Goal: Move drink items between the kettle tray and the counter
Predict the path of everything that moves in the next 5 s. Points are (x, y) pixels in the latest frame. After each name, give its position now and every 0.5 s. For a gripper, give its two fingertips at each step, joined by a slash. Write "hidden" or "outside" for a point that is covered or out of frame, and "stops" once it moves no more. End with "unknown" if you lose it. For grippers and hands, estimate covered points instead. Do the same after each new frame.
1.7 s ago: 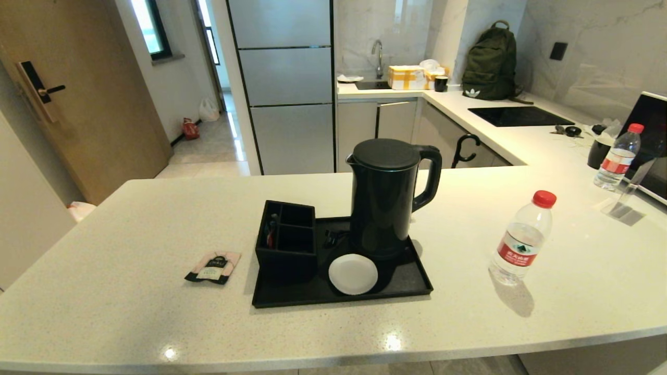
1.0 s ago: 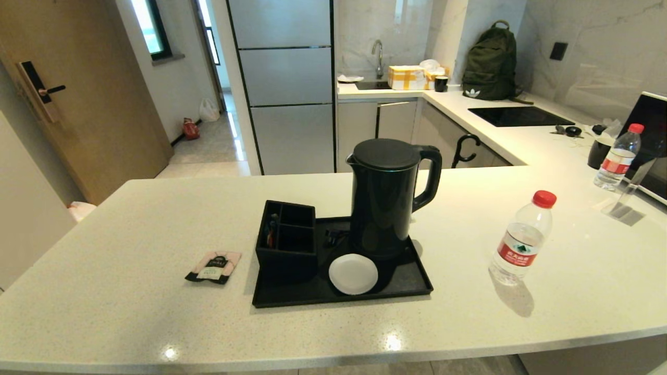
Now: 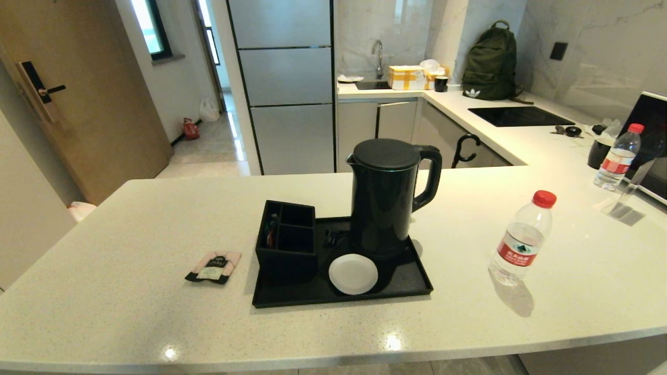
clear water bottle with red cap: (522, 240) (522, 240) (522, 240) (522, 240) (522, 240) (522, 240) (522, 238) (525, 229) (523, 218) (493, 215) (439, 221)
robot's right gripper: outside outside outside (588, 281)/(590, 281) (544, 286)/(580, 292) (511, 261)/(557, 268) (493, 242)/(540, 250) (496, 239)/(523, 244) (497, 236)/(523, 239) (466, 220)/(494, 218) (409, 240)/(436, 235)

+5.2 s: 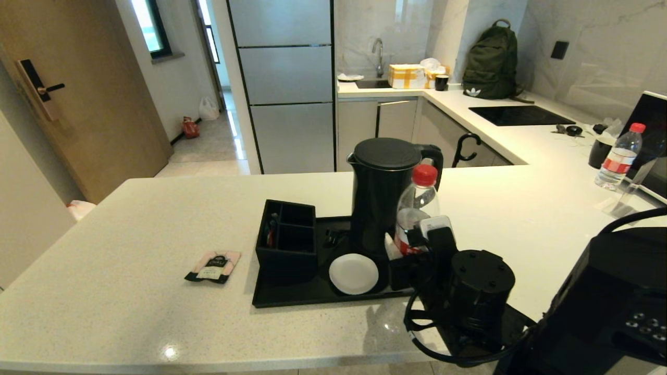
clear water bottle with red cap: (416, 224) (382, 236) (349, 249) (353, 246) (356, 245) (359, 245) (361, 245) stops
robot's right gripper: (387, 238)/(413, 232) (343, 241)/(368, 233) (333, 258)/(357, 249) (339, 255)/(362, 247) (339, 253)/(364, 245) (333, 255)/(371, 243) (339, 253)/(383, 238) (350, 248)/(399, 233) (353, 256)/(404, 238) (350, 267)/(405, 245) (395, 223)/(454, 207)

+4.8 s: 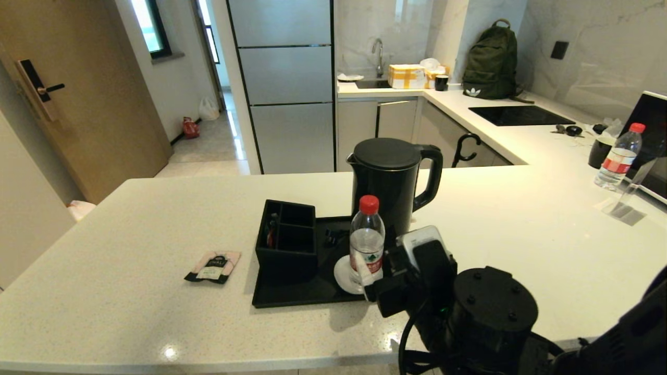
robot's left gripper: outside outside outside outside outside outside outside outside outside (84, 260)/(87, 260) (165, 275)/(167, 275)
robot's right gripper: (358, 259)/(417, 236) (535, 164)/(580, 164) outside outside outside outside outside stops

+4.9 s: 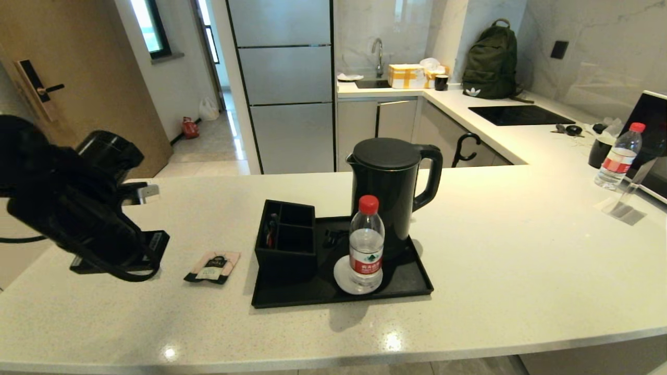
pink and black tea packet: (213, 268) (213, 268) (213, 268) (213, 268) (212, 268) (212, 268) (212, 268) (212, 268) (213, 267) (214, 266) (211, 253)
robot's left gripper: (154, 273)/(157, 273) (200, 273)/(207, 272) (197, 271)/(230, 263) (185, 265)/(228, 256) (182, 265)/(229, 256) (182, 269)/(230, 263) (186, 270)/(234, 265) (186, 273)/(234, 269) (195, 269)/(235, 264) (207, 269)/(224, 267) (214, 263)/(220, 263)

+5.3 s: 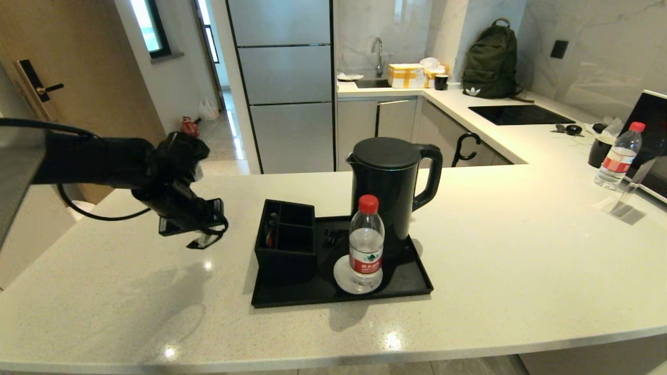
pink and black tea packet: (205, 232) (211, 206) (248, 210) (293, 220) (295, 224) (295, 227) (294, 229) (292, 231) (291, 231) (290, 230) (289, 226)
robot's left gripper: (207, 228)/(211, 228) (205, 192)/(210, 191) (267, 186)/(271, 187) (298, 199)/(302, 200) (312, 214)/(316, 215) (311, 216)/(315, 217) (291, 213)/(294, 214) (291, 217)/(294, 217) (296, 222)/(299, 223) (288, 221)/(310, 226) (280, 217)/(318, 226)

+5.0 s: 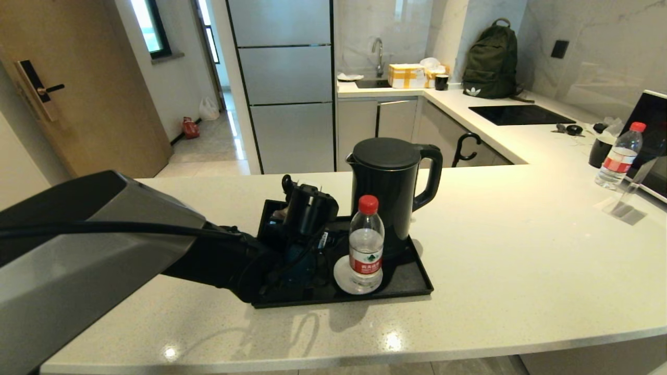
robot's left gripper: (280, 217)/(318, 226) (280, 222)/(324, 234) (284, 228)/(329, 241) (276, 206)/(326, 219) (283, 200)/(312, 206) (256, 207)/(258, 207) outside outside outside outside outside

